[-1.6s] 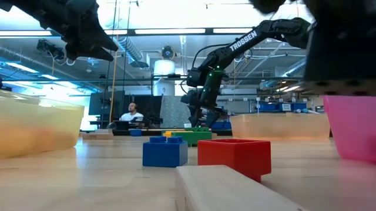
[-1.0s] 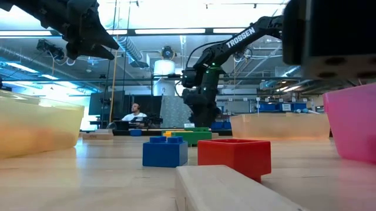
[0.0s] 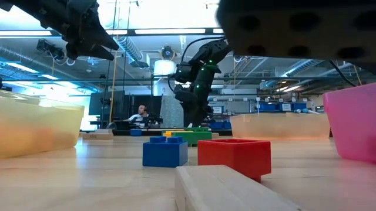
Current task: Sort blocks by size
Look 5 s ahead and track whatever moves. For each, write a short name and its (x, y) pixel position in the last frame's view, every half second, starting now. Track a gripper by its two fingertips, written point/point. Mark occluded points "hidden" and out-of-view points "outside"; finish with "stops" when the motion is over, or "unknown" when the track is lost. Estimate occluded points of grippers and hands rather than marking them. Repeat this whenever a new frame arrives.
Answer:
small red brick: hidden hidden hidden hidden (215, 74) (297, 52) (371, 45) hidden hidden hidden hidden
robot's right gripper: (185, 125)/(192, 129) (187, 130)/(191, 131) (189, 136)/(192, 136) (186, 130)/(189, 131) (196, 70)/(203, 72) (245, 19)/(256, 25) outside outside outside (362, 56)/outside (268, 63)/(288, 72)

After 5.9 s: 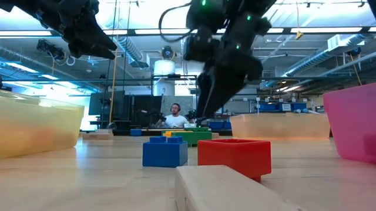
green brick: (192, 138) (192, 138) (168, 86) (160, 58) (153, 35) (151, 36) (148, 36) (108, 42) (56, 49) hidden hidden
robot's left gripper: (114, 57)/(116, 49) (114, 57)/(116, 49) (119, 51)/(122, 40) (127, 34)/(131, 16) (139, 43)/(146, 25) (153, 48)/(159, 31) (155, 41)/(157, 34) (121, 48)/(124, 42) (45, 53)/(47, 44) outside outside
robot's right gripper: (206, 112)/(198, 114) (202, 147)/(195, 145) (176, 95)/(177, 97) (157, 39)/(160, 38) (158, 43)/(161, 41) (157, 43)/(160, 41) (157, 44)/(163, 42) (178, 60)/(188, 57) (181, 62)/(190, 60) (179, 60)/(188, 59) (176, 60)/(186, 60)

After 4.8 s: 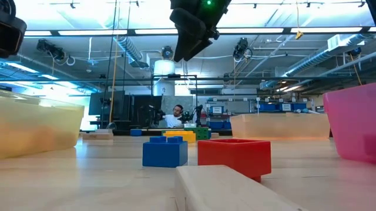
wooden block: (98, 137) (98, 137) (98, 137) (98, 137) (98, 137) (98, 137) (98, 137) (98, 137) (99, 137) (109, 124) (142, 88)
robot's left gripper: outside outside outside (65, 57)/(67, 38) (74, 62)/(80, 54) (89, 68)/(92, 69) (102, 103)/(101, 103) (103, 125)/(100, 125) (99, 140)/(96, 140) (111, 126)/(110, 125) (137, 95)/(139, 92)
robot's right gripper: (177, 60)/(186, 60) (176, 59)/(185, 60) (169, 56)/(179, 60) (163, 51)/(173, 57) (162, 53)/(174, 59) (164, 55)/(177, 62) (163, 54)/(177, 62) (163, 53)/(177, 62) (163, 53)/(176, 62) (201, 74)/(213, 76) (245, 75)/(254, 79)

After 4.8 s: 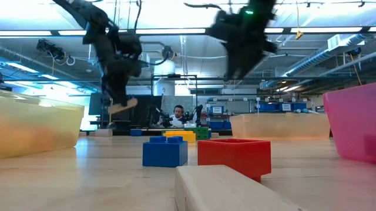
wooden block: (123, 106) (170, 62) (198, 54) (210, 49) (211, 49) (212, 49) (213, 47) (215, 45) (238, 65) (262, 91) (280, 116)
robot's left gripper: (123, 109)/(124, 107) (171, 64)/(174, 61) (199, 56)/(204, 54) (209, 50)/(214, 47) (210, 49)/(215, 47) (212, 47)/(217, 44) (214, 44)/(219, 41) (210, 49)/(218, 44) (210, 49)/(219, 44) (210, 50)/(219, 44) (208, 53)/(217, 47)
robot's right gripper: (227, 77)/(237, 78) (237, 50)/(243, 60) (214, 27)/(219, 36) (211, 32)/(216, 40) (211, 38)/(213, 42) (210, 37)/(213, 45) (210, 37)/(213, 43) (212, 35)/(214, 39) (228, 53)/(231, 56) (262, 91)/(265, 92) (279, 117)/(284, 117)

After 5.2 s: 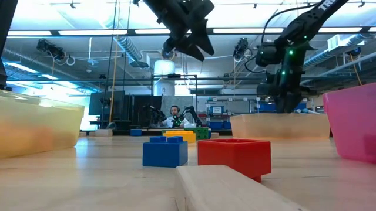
wooden block: (288, 127) (301, 135) stops
robot's left gripper: (203, 59)/(212, 53) (200, 50)/(208, 44) (158, 46)/(164, 40) (108, 50)/(118, 46) (103, 84)/(115, 81) (119, 97)/(128, 94) (112, 107)/(109, 107) (109, 125)/(104, 124) (103, 130)/(98, 129) (104, 132)/(101, 133) (102, 134)/(101, 134)
robot's right gripper: (279, 118)/(285, 118) (277, 103)/(288, 104) (265, 59)/(276, 66) (247, 54)/(257, 60) (246, 78)/(256, 82) (246, 79)/(253, 82) (243, 78)/(251, 81) (234, 74)/(243, 78) (233, 74)/(242, 79) (229, 72)/(239, 77) (229, 71)/(238, 76)

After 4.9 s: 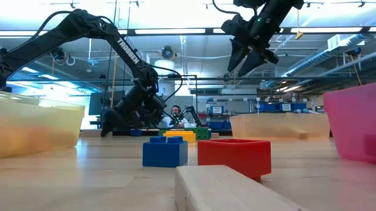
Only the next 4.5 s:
wooden block: (95, 133) (110, 105) (136, 81) (162, 56) (188, 31) (209, 30) (228, 31) (238, 41) (245, 52) (253, 63)
robot's left gripper: (103, 134)/(102, 134) (117, 104)/(117, 105) (153, 51)/(154, 49) (175, 39)/(176, 36) (186, 28)/(187, 23) (204, 26)/(205, 21) (226, 23)/(227, 18) (225, 25)/(228, 17) (221, 31)/(225, 20) (194, 27)/(198, 20)
robot's right gripper: (229, 71)/(238, 77) (229, 71)/(238, 76) (234, 73)/(242, 78) (235, 51)/(239, 59) (220, 29)/(221, 40) (218, 23)/(219, 42) (218, 29)/(218, 40) (218, 32)/(218, 37) (219, 37)/(219, 41) (234, 57)/(236, 59)

